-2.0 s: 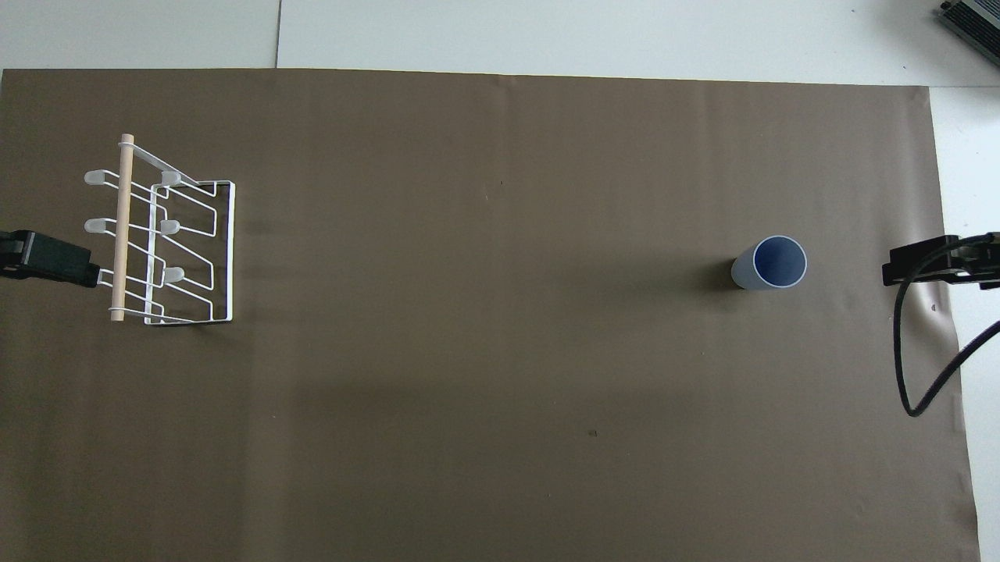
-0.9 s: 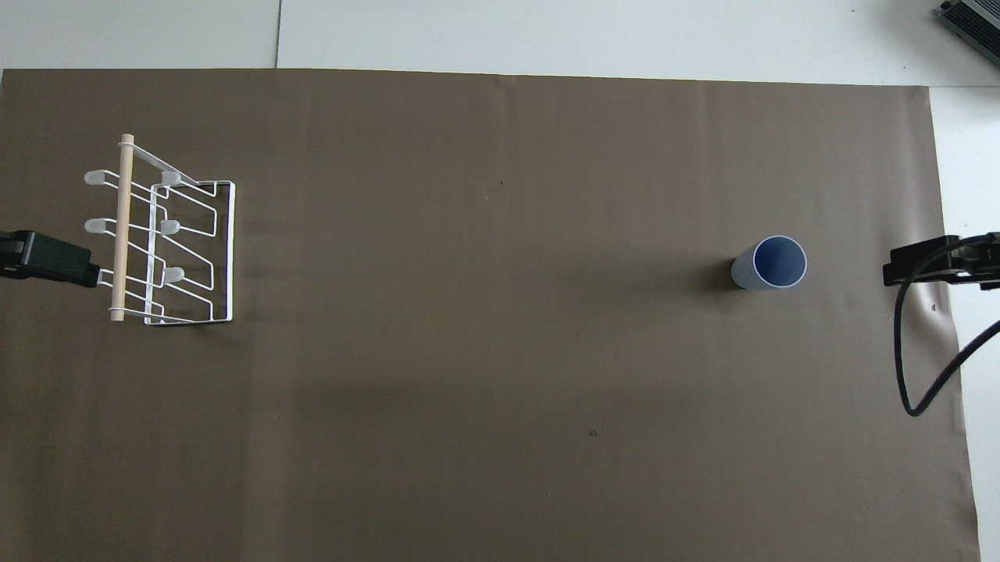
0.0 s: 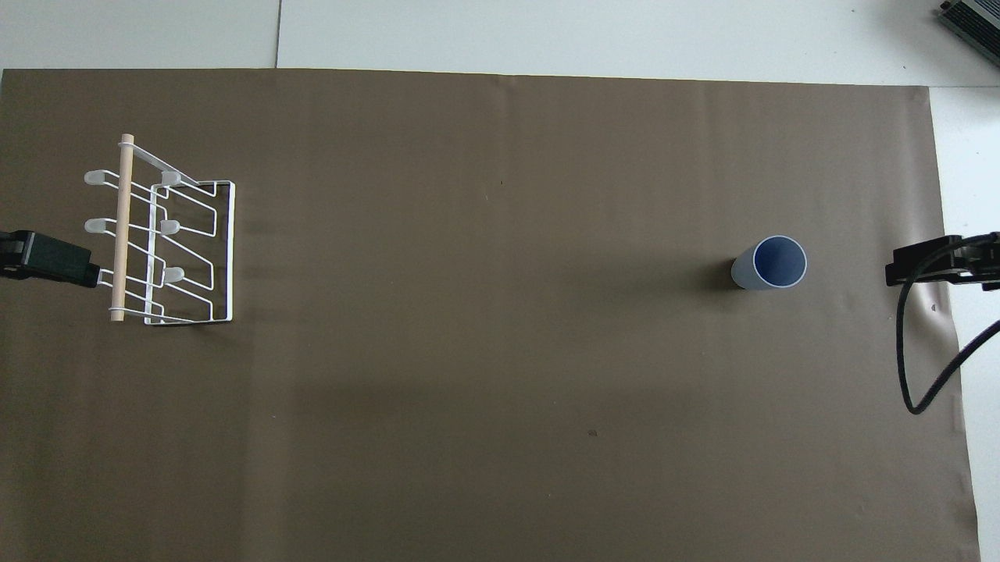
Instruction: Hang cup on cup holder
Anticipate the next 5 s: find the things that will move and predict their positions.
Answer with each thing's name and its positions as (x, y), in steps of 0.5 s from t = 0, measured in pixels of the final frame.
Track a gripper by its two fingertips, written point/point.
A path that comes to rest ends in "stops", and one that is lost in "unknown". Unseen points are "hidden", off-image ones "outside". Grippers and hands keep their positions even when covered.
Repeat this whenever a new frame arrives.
light blue cup: (769, 264) (769, 264) (769, 264) (769, 264) (769, 264) (769, 264) (768, 260) (768, 248) (752, 230) (714, 222) (645, 239)
robot's right gripper: (982, 281)/(893, 276) (932, 270)/(854, 268) (878, 251)/(813, 252) (853, 252)/(793, 254) (838, 257)/(780, 261) (809, 262)/(783, 264) (794, 263)/(792, 263) (799, 245)/(796, 245) (779, 227)/(777, 227) (731, 224)/(729, 224) (670, 245)/(668, 245)

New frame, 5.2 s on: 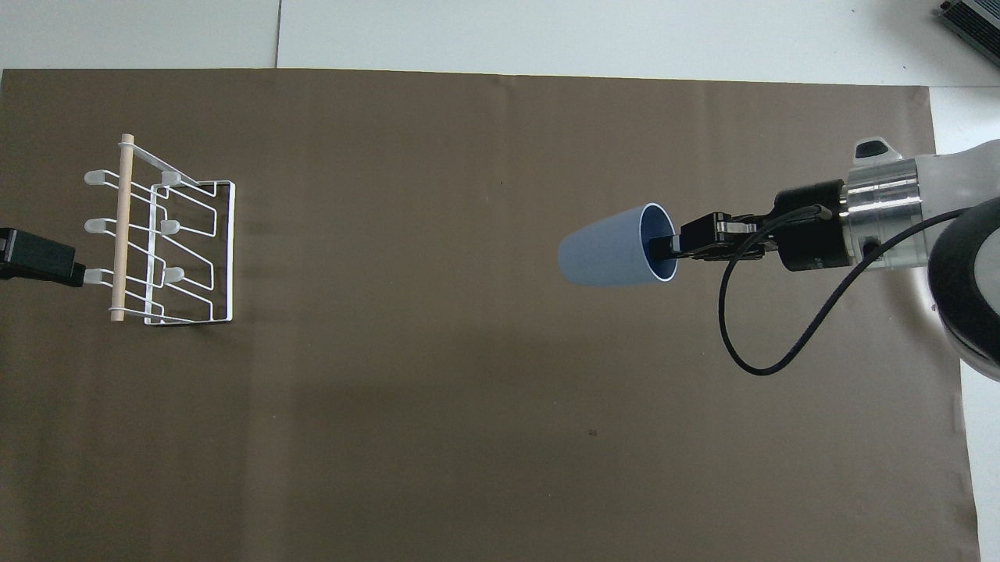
light blue cup: (620, 247) (590, 239) (588, 236) (590, 240) (555, 255) (542, 260) stops
robot's left gripper: (81, 273)/outside (165, 238)/(84, 273) (272, 192)/(227, 266) (354, 156)/(349, 252) (419, 201)/(424, 296) (428, 193)/(443, 287) (466, 210)/(486, 301) (493, 228)/(513, 318) (501, 219)/(528, 306) (507, 221)/(531, 290) (507, 222)/(531, 291)
robot's right gripper: (652, 250)/(651, 250) (621, 246)/(620, 245) (614, 235)/(614, 233) (609, 253)/(609, 252) (578, 266)/(578, 265) stops

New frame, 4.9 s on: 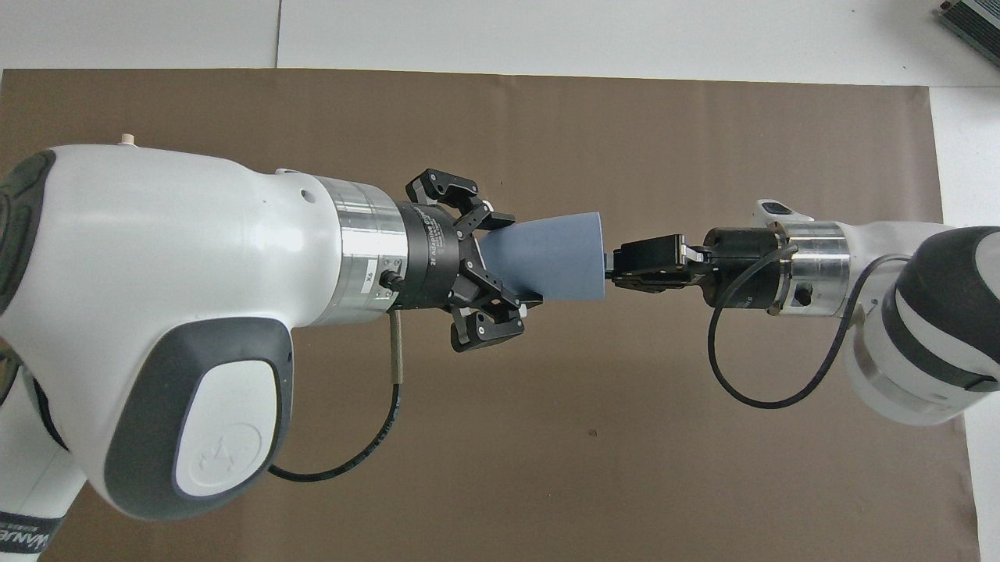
light blue cup: (542, 259) (547, 251) (545, 251) (541, 253) (520, 253) (460, 257) (451, 253) (386, 230) (288, 186) (200, 138) (162, 124)
robot's left gripper: (507, 222)/(531, 291) (506, 224)/(530, 287) (505, 226)/(528, 288) (503, 227)/(526, 288) (486, 221)/(505, 280) (457, 216)/(472, 275) (451, 213)/(467, 272) (393, 188)/(406, 247) (268, 142)/(289, 196) (158, 87)/(194, 136) (122, 82)/(161, 125)
robot's right gripper: (571, 266)/(571, 265) (573, 267)/(573, 259) (576, 270)/(579, 254) (590, 268)/(593, 251) (647, 272)/(636, 258) (701, 260)/(677, 256) (783, 244)/(731, 251) (853, 238)/(782, 241) (920, 251)/(836, 254) (957, 260)/(867, 256) (959, 260)/(870, 256)

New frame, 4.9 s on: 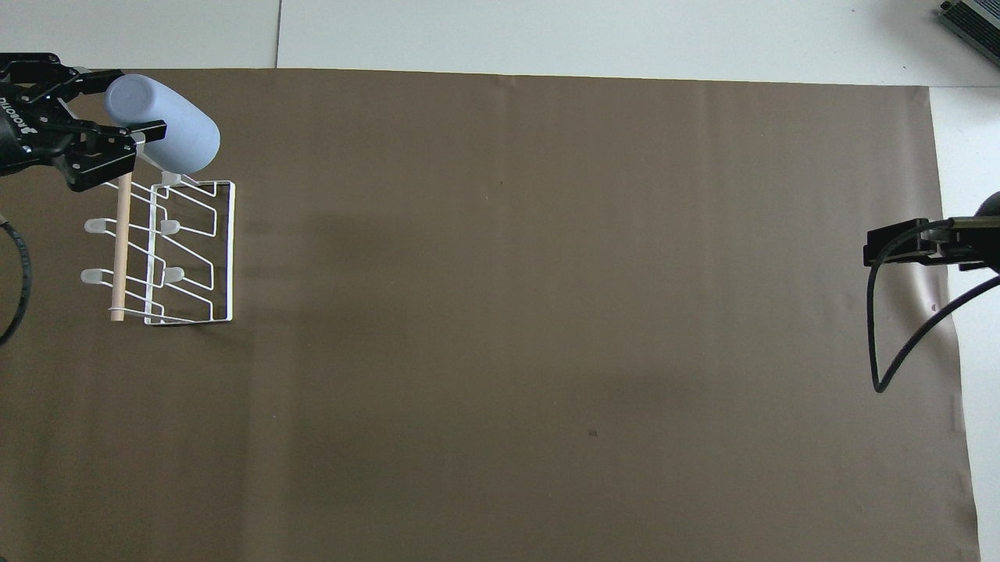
light blue cup: (164, 123) (155, 126) (150, 142) (157, 160) (168, 177) (183, 179) (193, 192) stops
robot's left gripper: (124, 80)/(163, 124) (114, 88)/(154, 126) (108, 108)/(150, 139) (116, 127)/(158, 154) (130, 147)/(171, 171) (145, 149)/(187, 173) (127, 145)/(186, 178) (159, 134)/(212, 188) (200, 148)/(208, 224) (196, 192)/(143, 238) (168, 227)/(87, 237)
robot's right gripper: (959, 260)/(870, 256) (973, 262)/(884, 255) (968, 261)/(880, 255) (967, 263)/(879, 256) (960, 265)/(876, 257) (965, 266)/(880, 258) (955, 290)/(871, 282) (954, 291)/(869, 282) (950, 284)/(866, 276) (959, 278)/(873, 271) (959, 278)/(873, 271)

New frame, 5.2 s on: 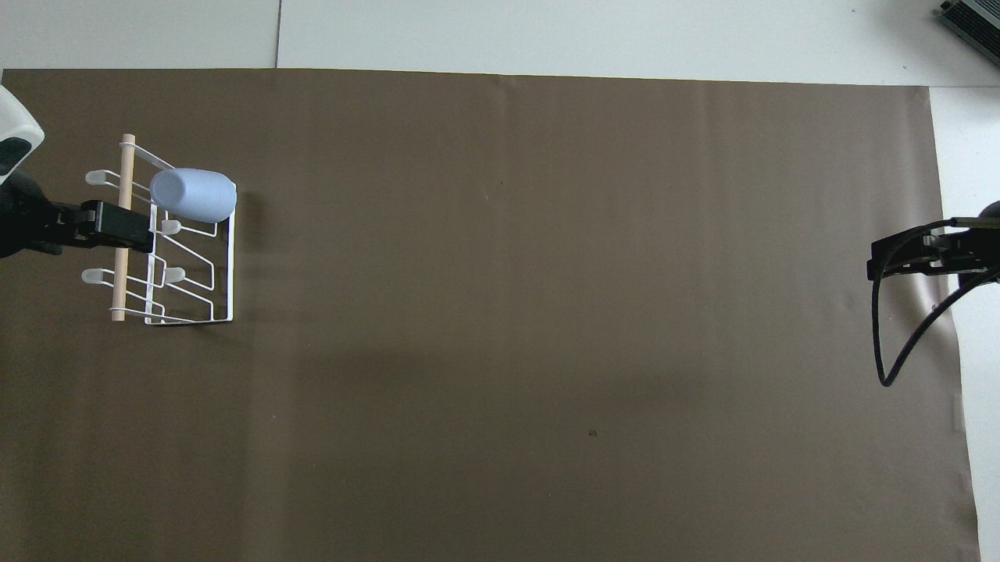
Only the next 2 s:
robot's left gripper: (153, 239)/(68, 242) (121, 254)/(32, 250) (122, 266)/(33, 261) (119, 278)/(28, 272) (116, 283)/(24, 277)

